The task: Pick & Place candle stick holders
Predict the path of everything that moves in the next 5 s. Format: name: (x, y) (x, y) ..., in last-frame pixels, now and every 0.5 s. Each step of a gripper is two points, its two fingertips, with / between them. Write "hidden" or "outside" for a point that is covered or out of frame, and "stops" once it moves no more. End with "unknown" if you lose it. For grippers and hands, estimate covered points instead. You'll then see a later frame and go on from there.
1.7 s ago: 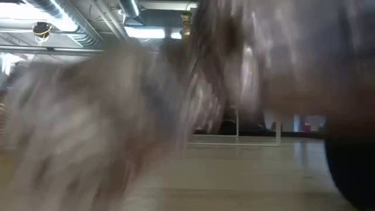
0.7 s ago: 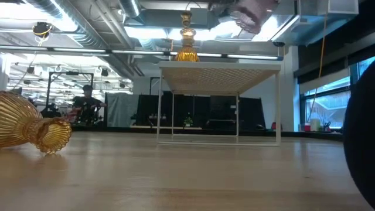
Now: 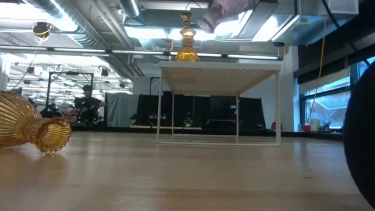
pink ribbed glass candle holder: (226, 8) hidden (296, 16) (289, 19) (273, 23) (254, 30) (247, 37) (247, 37) (252, 36) (260, 35) (267, 34)
robot's left gripper: outside outside outside outside outside outside outside outside outside (48, 176)/(4, 152) (176, 128)/(188, 102)
robot's right gripper: outside outside outside (289, 5)/(290, 7) (263, 6)/(264, 7) (248, 22)/(249, 23) (244, 28)/(244, 28) (245, 27)/(245, 27) (249, 21)/(249, 22) (266, 17)/(266, 18) (270, 25)/(271, 26)

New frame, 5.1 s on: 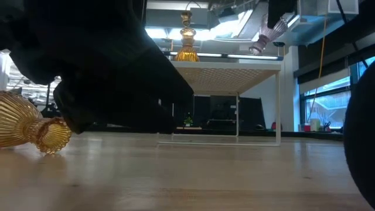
pink ribbed glass candle holder: (269, 34) (265, 37) (261, 39) (258, 39) (256, 37) (253, 40) (252, 40) (248, 39) (246, 39) (248, 41) (249, 41)
robot's left gripper: (177, 126)/(189, 101) (183, 112)/(197, 92) (181, 107)/(196, 87) (180, 108)/(195, 88) (180, 108)/(194, 88) (179, 109)/(194, 91) (179, 110)/(193, 92) (178, 110)/(192, 91) stops
robot's right gripper: (270, 27)/(270, 28) (264, 42)/(264, 42) (265, 41)/(264, 41) (260, 30)/(260, 31) (262, 31)/(261, 32) (259, 37)/(258, 37) (254, 28)/(253, 29) (250, 31)/(248, 31) (251, 33)/(249, 34) stops

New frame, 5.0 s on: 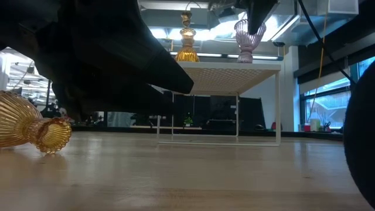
pink ribbed glass candle holder: (249, 41) (250, 41) (250, 42) (250, 42) (251, 42) (249, 42) (246, 43) (242, 42) (233, 41) (227, 41) (223, 41)
robot's right gripper: (252, 35)/(251, 35) (253, 34)/(252, 35) (253, 35)/(251, 35) (253, 35)/(252, 36) (254, 35)/(253, 36) (255, 35)/(251, 38) (245, 32)/(242, 36) (236, 29)/(233, 33) (226, 25)/(224, 29) (219, 19)/(216, 25) (215, 23)/(214, 28)

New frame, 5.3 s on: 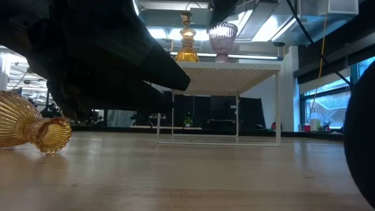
robot's left gripper: (173, 106)/(187, 87) (172, 105)/(185, 86) (172, 106)/(185, 86) (171, 106)/(185, 86) (171, 106)/(185, 87) (170, 106)/(183, 86) (170, 107)/(181, 88) (198, 109)/(210, 93) (201, 112)/(212, 95) (193, 97)/(201, 71) (170, 86)/(170, 51)
robot's right gripper: (212, 26)/(210, 30) (211, 28)/(210, 32) (213, 28)/(211, 32) (217, 29)/(215, 33) (213, 16)/(211, 21) outside outside outside outside outside outside

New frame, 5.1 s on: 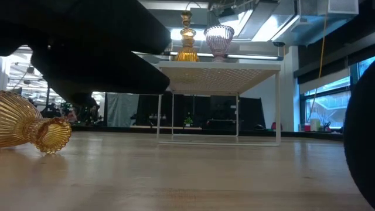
slim gold and black candlestick holder: hidden hidden hidden (337, 29) hidden hidden hidden hidden hidden hidden (216, 1)
robot's left gripper: (166, 83)/(165, 47) (157, 77)/(153, 36) (158, 78)/(154, 39) (158, 79)/(154, 40) (154, 77)/(150, 35) (138, 66)/(135, 17) (115, 52)/outside (62, 18)/outside (78, 27)/outside (89, 36)/outside (124, 51)/(132, 24)

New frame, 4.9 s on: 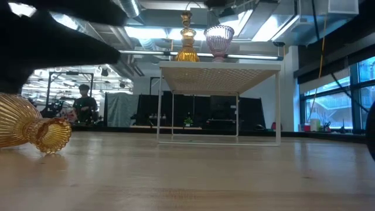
slim gold and black candlestick holder: (216, 1) (218, 5) (215, 11) (216, 17) (216, 19) (216, 23) (217, 25) (218, 27) (218, 28) (215, 29) (212, 29)
robot's left gripper: (120, 55)/(126, 23) (110, 3)/outside (103, 12)/outside (96, 10)/outside (98, 41)/(101, 37) (105, 54)/(108, 52) (130, 24)/(132, 23) outside outside outside outside
robot's right gripper: outside outside (205, 3)/(205, 4) (208, 15)/(208, 15) (206, 13)/(206, 14) (206, 20)/(206, 20) (208, 21)/(208, 22) (209, 23)/(208, 23) (210, 29)/(210, 30) (206, 36)/(206, 37) (204, 35)/(204, 35)

